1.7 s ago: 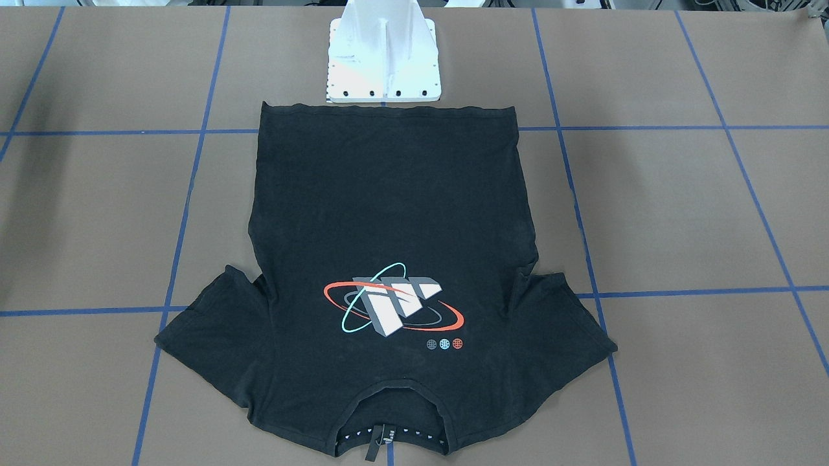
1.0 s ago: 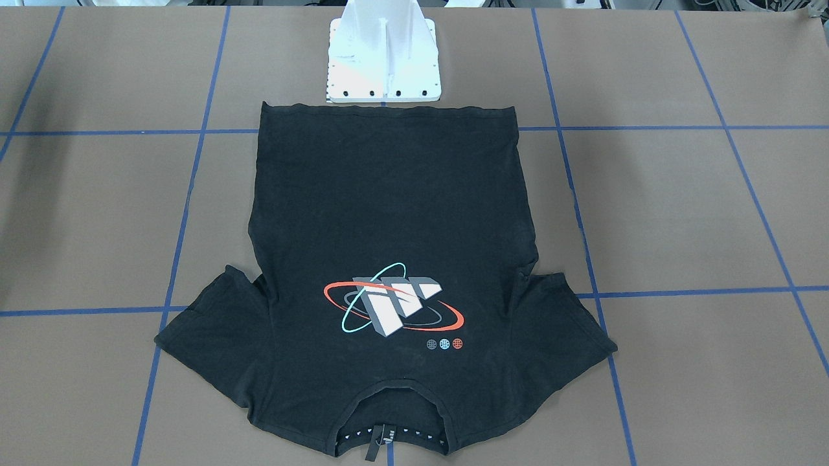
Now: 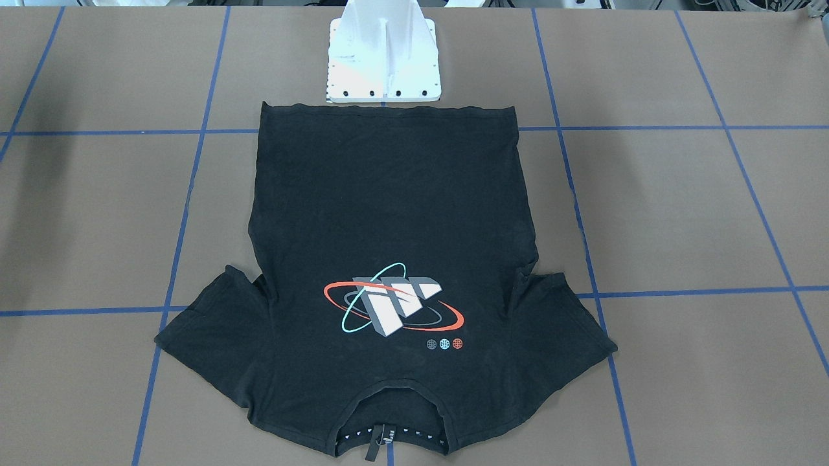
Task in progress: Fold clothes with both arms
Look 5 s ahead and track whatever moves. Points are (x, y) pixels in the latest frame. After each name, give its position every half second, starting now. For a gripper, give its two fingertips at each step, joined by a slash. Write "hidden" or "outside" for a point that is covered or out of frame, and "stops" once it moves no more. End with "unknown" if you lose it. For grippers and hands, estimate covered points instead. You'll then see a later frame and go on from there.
robot's right gripper: outside (9, 207)/outside (96, 264)/(49, 262) (156, 314)/(116, 308) (169, 321)/(130, 315) (171, 320)/(133, 315) (175, 321)/(140, 317) (183, 333)/(147, 330) (180, 341)/(145, 338) (177, 343)/(144, 339) (172, 343)/(149, 341)

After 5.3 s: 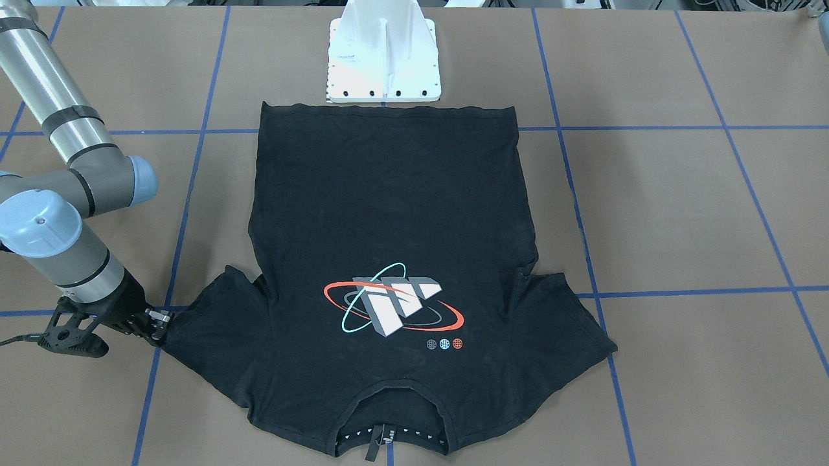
robot's left gripper: outside outside outside/(816, 170) outside/(815, 174) outside/(805, 181) (818, 232)/(765, 209) (705, 278)/(659, 265) (660, 328)/(616, 312) (637, 342)/(598, 328) (628, 348)/(595, 335) (622, 350)/(596, 340)
robot's right gripper: (165, 343)/(158, 342) (163, 340)/(163, 340) (230, 330)/(230, 330) (304, 337)/(304, 337) (326, 340)/(323, 339) (350, 337)/(313, 333) (343, 301)/(294, 299) (309, 273)/(261, 273) stops

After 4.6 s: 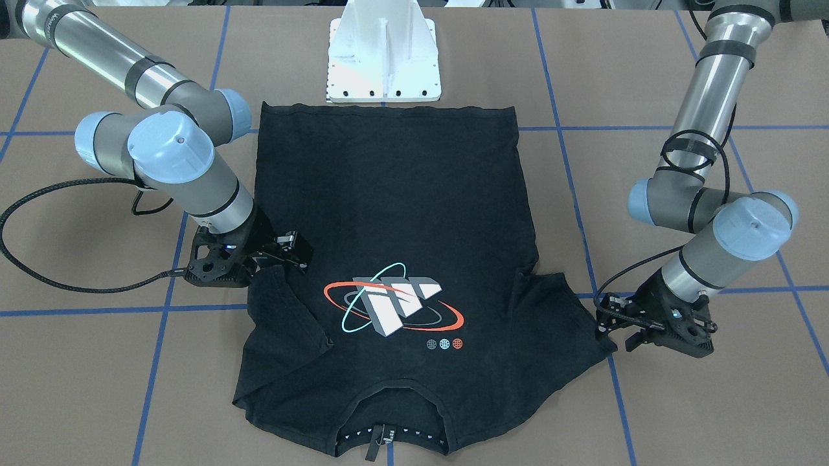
robot's left gripper: (627, 348)/(595, 336) (622, 351)/(596, 341) (621, 352)/(597, 344) (619, 355)/(598, 348) (615, 354)/(601, 349) (602, 347)/(601, 347) (584, 322)/(584, 322) (541, 324)/(540, 324) (501, 343)/(500, 343) (465, 341)/(465, 341) (467, 351)/(464, 351)

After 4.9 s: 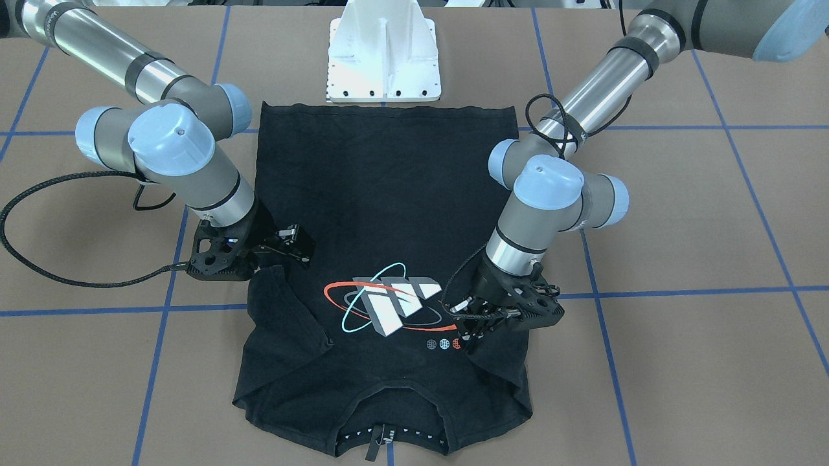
robot's left gripper: (463, 347)/(463, 347) (478, 326)/(445, 327) (513, 262)/(473, 255) (520, 243)/(482, 234) (525, 238)/(487, 228) (529, 225)/(491, 213) (528, 225)/(490, 214) (528, 226)/(491, 215) (532, 227)/(494, 216) (543, 201)/(508, 195) (561, 149)/(531, 151)
robot's right gripper: (306, 265)/(260, 265) (297, 253)/(252, 249) (285, 212)/(251, 198) (276, 159)/(253, 142) (279, 125)/(257, 109) (281, 110)/(260, 95) (273, 110)/(255, 97) (273, 110)/(259, 100) (268, 107)/(263, 104) (269, 99)/(269, 99) (270, 90)/(270, 90)

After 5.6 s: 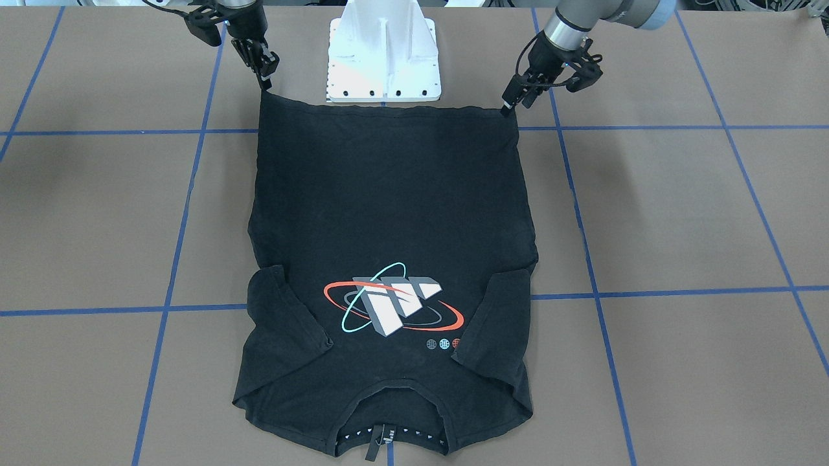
black printed T-shirt: (387, 274) (387, 274) (387, 274) (387, 274) (387, 274) (387, 274) (387, 274) (386, 273) (384, 269) (381, 260) (377, 252)
robot's left gripper: (523, 107)/(502, 116) (513, 97)/(496, 105) (513, 99)/(498, 107) (514, 100)/(499, 107) (515, 102)/(501, 110) (512, 105)/(503, 110) (509, 110)/(509, 110) (507, 107)/(507, 107) (497, 79)/(497, 79) (496, 46)/(496, 46) (496, 80)/(496, 80)
robot's right gripper: (267, 90)/(267, 90) (266, 91)/(266, 91) (266, 91)/(266, 91) (265, 91)/(265, 91) (264, 92)/(264, 92) (262, 92)/(262, 92) (260, 93)/(260, 93) (258, 93)/(258, 93) (247, 84)/(247, 84) (236, 67)/(236, 67) (228, 81)/(228, 81)

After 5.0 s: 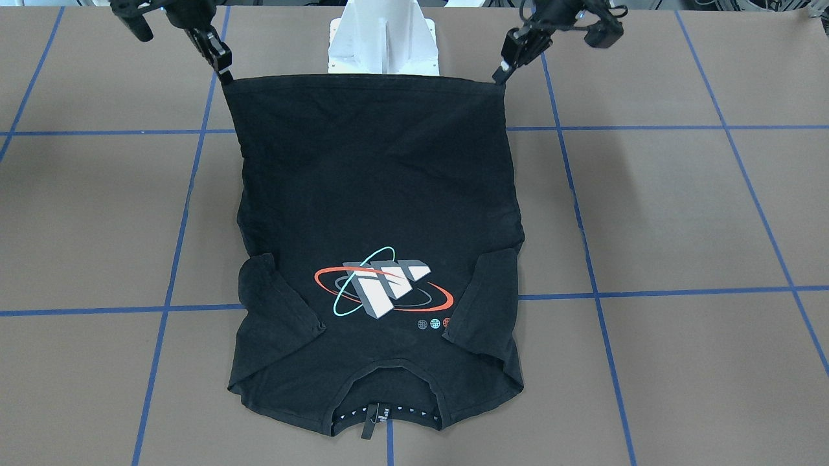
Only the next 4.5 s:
black printed T-shirt: (377, 251) (377, 273) (377, 295) (378, 315) (382, 320) (386, 323) stops
robot's left gripper: (496, 84)/(496, 84) (516, 171)/(516, 171) (542, 224)/(542, 224) (555, 264)/(555, 264) (557, 325)/(557, 325) (573, 362)/(568, 367) (598, 382)/(585, 394) (588, 373)/(575, 384) (579, 347)/(564, 358) (577, 342)/(562, 352)
robot's right gripper: (228, 84)/(228, 84) (226, 151)/(226, 151) (195, 218)/(195, 218) (191, 262)/(191, 262) (200, 307)/(200, 307) (212, 341)/(211, 341) (228, 365)/(209, 339) (238, 289)/(218, 256) (266, 240)/(250, 212) (266, 232)/(251, 206)

